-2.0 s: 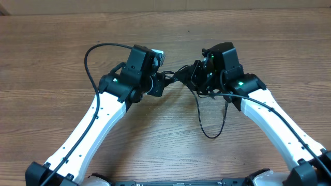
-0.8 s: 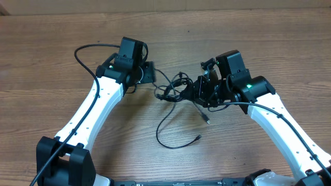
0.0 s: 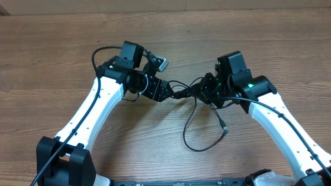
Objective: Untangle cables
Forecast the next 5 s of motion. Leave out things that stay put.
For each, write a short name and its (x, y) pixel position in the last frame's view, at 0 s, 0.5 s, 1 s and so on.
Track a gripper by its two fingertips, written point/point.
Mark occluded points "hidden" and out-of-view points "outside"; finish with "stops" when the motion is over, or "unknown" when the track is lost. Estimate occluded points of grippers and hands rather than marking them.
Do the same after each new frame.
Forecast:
tangled black cables: (191, 103) (190, 105) (188, 105) (187, 104) (184, 109) (179, 117) (177, 123) stops
robot's left gripper: (159, 88)/(172, 93) (167, 90)/(177, 95) (162, 89)/(172, 94) (163, 89)/(171, 92) (148, 81)/(159, 80) (137, 81)/(155, 77) (135, 82)/(156, 77) (139, 87)/(161, 88) (151, 99)/(175, 106) (150, 112)/(170, 113) (161, 118)/(164, 118)
robot's right gripper: (192, 93)/(192, 93) (188, 96)/(188, 96) (181, 98)/(181, 98) (182, 94)/(182, 94) (185, 90)/(185, 90) (179, 93)/(181, 93) (180, 98)/(191, 98) (190, 98)/(211, 104) (208, 98)/(230, 105) (213, 104)/(236, 111) (213, 102)/(236, 110)

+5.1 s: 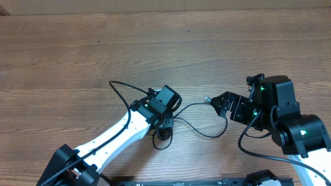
tangled black cables: (178, 125) (174, 100) (173, 91) (175, 88) (175, 88) (173, 87) (173, 87) (175, 84) (176, 85) (178, 87) (177, 91)
robot's left gripper: (161, 120)/(162, 120) (159, 94)/(159, 94) (160, 83)/(160, 83) (164, 82)/(164, 82) (164, 82)/(164, 82) (161, 81)/(161, 81) (163, 81)/(163, 81) (167, 76)/(167, 76) (166, 77)/(166, 77) (168, 85)/(168, 85) (169, 92)/(169, 92)
robot's right gripper: (213, 103)/(236, 110) (209, 104)/(231, 112) (195, 103)/(214, 111) (184, 98)/(197, 104) (185, 98)/(195, 104) (176, 96)/(185, 100) (177, 96)/(184, 99) (178, 98)/(178, 98) (182, 98)/(182, 98) (188, 96)/(188, 96) (192, 98)/(193, 99)

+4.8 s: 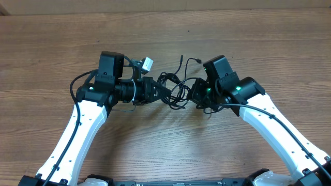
tangled black cables: (179, 88) (174, 95) (169, 102) (165, 107) (161, 108) (157, 109) (156, 110) (156, 110) (156, 110) (157, 109) (159, 106)
robot's left gripper: (168, 92)/(168, 92) (167, 91)/(168, 91) (157, 88)/(159, 86) (143, 97)/(143, 96) (124, 123)/(124, 98) (126, 98)/(141, 90) (130, 94)/(144, 97) (137, 97)/(149, 102) (139, 98)/(149, 102) (144, 99)/(153, 104) (146, 100)/(146, 101)
robot's right gripper: (192, 97)/(192, 97) (191, 98)/(200, 104) (194, 102)/(206, 110) (187, 103)/(198, 109) (171, 109)/(186, 112) (172, 107)/(188, 111) (172, 107)/(189, 110) stops

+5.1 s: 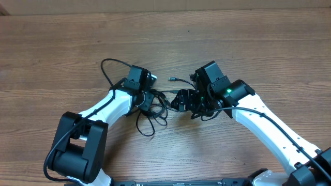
tangled black cables: (159, 106) (154, 98) (150, 90) (154, 92) (156, 92) (154, 92) (151, 95) (151, 102) stops
robot's left gripper: (143, 100)/(143, 100) (128, 93)/(128, 93) (129, 85)/(129, 85) (137, 89)/(137, 88) (142, 90)/(142, 90) (142, 94)/(142, 94) (134, 96)/(134, 96) (132, 95)/(132, 95) (132, 95)/(132, 95) (134, 96)/(134, 96) (138, 96)/(138, 96)
robot's right gripper: (173, 106)/(191, 110) (174, 108)/(192, 112) (165, 111)/(182, 107) (165, 108)/(180, 92) (154, 116)/(171, 97) (163, 105)/(163, 105) (215, 87)/(215, 87) (205, 84)/(216, 82) (168, 100)/(179, 95) (158, 104)/(170, 96) (162, 103)/(173, 96)

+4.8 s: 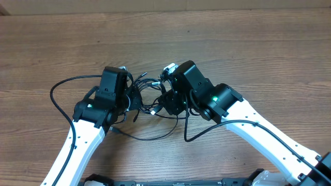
robot's right gripper: (161, 101)/(173, 92) (167, 102)/(170, 101) (162, 105)/(162, 105) (160, 103)/(160, 103) (170, 80)/(170, 80) (188, 63)/(188, 63) (239, 55)/(239, 55) (224, 78)/(224, 78) (188, 85)/(202, 90) (177, 102)/(193, 88) (170, 106)/(182, 89)

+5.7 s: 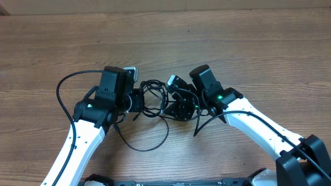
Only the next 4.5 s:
tangled black cables: (155, 106) (157, 107) (152, 105) (154, 106) (158, 100) (159, 95) (162, 96) (165, 96) (167, 92) (166, 89)
robot's left gripper: (141, 97)/(141, 97) (143, 96)/(143, 96) (134, 94)/(135, 94) (135, 95)/(135, 95) (143, 91)/(143, 91) (141, 89)/(141, 88) (147, 92)/(148, 92) (150, 92)/(150, 92) (156, 85)/(156, 84) (155, 85)/(155, 85)
robot's right gripper: (165, 111)/(172, 98) (170, 108)/(170, 108) (168, 107)/(168, 107) (192, 96)/(192, 96) (189, 103)/(200, 97) (179, 101)/(195, 100) (175, 97)/(189, 100) (174, 92)/(186, 97) (177, 92)/(182, 94) (177, 84)/(177, 84)

